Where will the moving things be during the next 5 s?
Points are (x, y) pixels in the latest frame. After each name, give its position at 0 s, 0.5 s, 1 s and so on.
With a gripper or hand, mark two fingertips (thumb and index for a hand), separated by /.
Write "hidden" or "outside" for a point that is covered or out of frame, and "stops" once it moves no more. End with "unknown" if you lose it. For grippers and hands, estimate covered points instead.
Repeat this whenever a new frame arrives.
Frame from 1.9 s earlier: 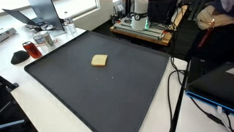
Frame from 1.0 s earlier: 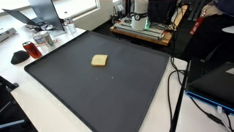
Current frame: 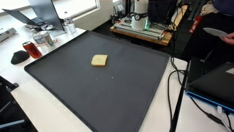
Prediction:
white plastic scraper: (216, 32) (165, 17) (154, 12) hidden hidden hidden hidden hidden (82, 1) (82, 7) (82, 17)
hand on the right: (227, 36)/(220, 37) (172, 24)/(168, 25) (159, 16)/(156, 17) (159, 0)/(157, 2) (160, 0)/(157, 1) (160, 0)/(157, 1) (173, 13)/(166, 17) outside outside outside outside
hand on the left: outside outside (196, 24)/(194, 28) (195, 23)/(193, 28) (195, 23)/(193, 28) (196, 23)/(193, 28) outside (160, 5)/(162, 11) (163, 5)/(163, 12) outside outside

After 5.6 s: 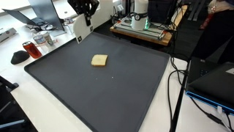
white plastic scraper: (83, 28) (90, 37) (97, 45) (97, 45) (97, 45) (96, 45) (95, 46) (93, 53) (96, 58) (101, 59) (106, 61)
gripper: (87, 24)/(88, 24) (86, 35)/(87, 36) (100, 41)/(100, 41) (100, 40)/(100, 40) (100, 40)/(100, 40) (100, 40)/(100, 40) (98, 42)/(99, 42) (96, 49)/(97, 50) (98, 53)/(99, 53) (105, 55)/(106, 55) (112, 57)/(112, 57)

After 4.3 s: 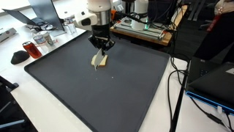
white plastic scraper: (99, 59) (104, 60) (110, 62) (98, 57) (85, 52) (77, 49) (72, 45) (73, 44) (79, 42) (84, 40) (86, 41)
gripper: (102, 54)/(103, 54) (110, 57)/(111, 57) (112, 57)/(113, 58) (103, 51)/(103, 51) (89, 48)/(90, 48) (82, 45)/(82, 45) (76, 42)/(77, 42) (78, 42)/(78, 42) (84, 41)/(85, 41) (89, 38)/(89, 38) (91, 40)/(91, 40)

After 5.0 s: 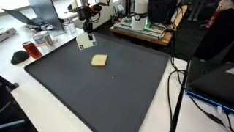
white plastic scraper: (86, 41) (90, 40) (92, 39) (100, 43) (88, 32) (93, 29) (105, 34) (106, 42) (104, 48) (99, 48) (97, 47)
gripper: (91, 40)/(91, 40) (95, 40)/(95, 40) (97, 39)/(97, 38) (105, 42)/(105, 42) (92, 33)/(93, 34) (101, 24)/(102, 24) (109, 32)/(109, 32) (108, 40)/(108, 40) (108, 45)/(108, 45) (101, 45)/(102, 45) (99, 43)/(99, 43)

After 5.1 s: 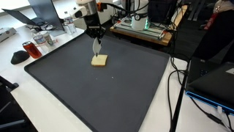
white plastic scraper: (97, 47) (99, 47) (100, 49) (100, 54) (100, 56) (101, 57) (100, 57) stops
hand on the right: outside outside outside outside outside outside outside (224, 10)/(228, 15) outside (227, 13)/(231, 21) (220, 13)/(224, 21)
gripper: (99, 43)/(99, 43) (101, 45)/(101, 45) (102, 46)/(102, 46) (101, 51)/(102, 51) (102, 53)/(103, 52) (102, 53)/(103, 53) (102, 54)/(103, 54) stops

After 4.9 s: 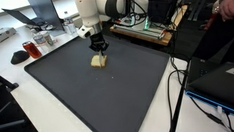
slice of bread: (99, 61) (99, 61) (99, 60) (102, 60) (104, 60) (102, 60) (100, 60) stops
white plastic scraper: (101, 59) (100, 59) (101, 58) (104, 58) (105, 57) (103, 57) (100, 55) (100, 50) (102, 49) (105, 50) (109, 54)
gripper: (102, 55)/(103, 55) (101, 55)/(102, 55) (103, 54)/(103, 54) (105, 54)/(105, 54) (108, 53)/(108, 53) (103, 53)/(104, 53) (101, 53)/(102, 53) (101, 47)/(102, 47) (104, 45)/(104, 45) (105, 45)/(106, 45) (109, 49)/(110, 49)

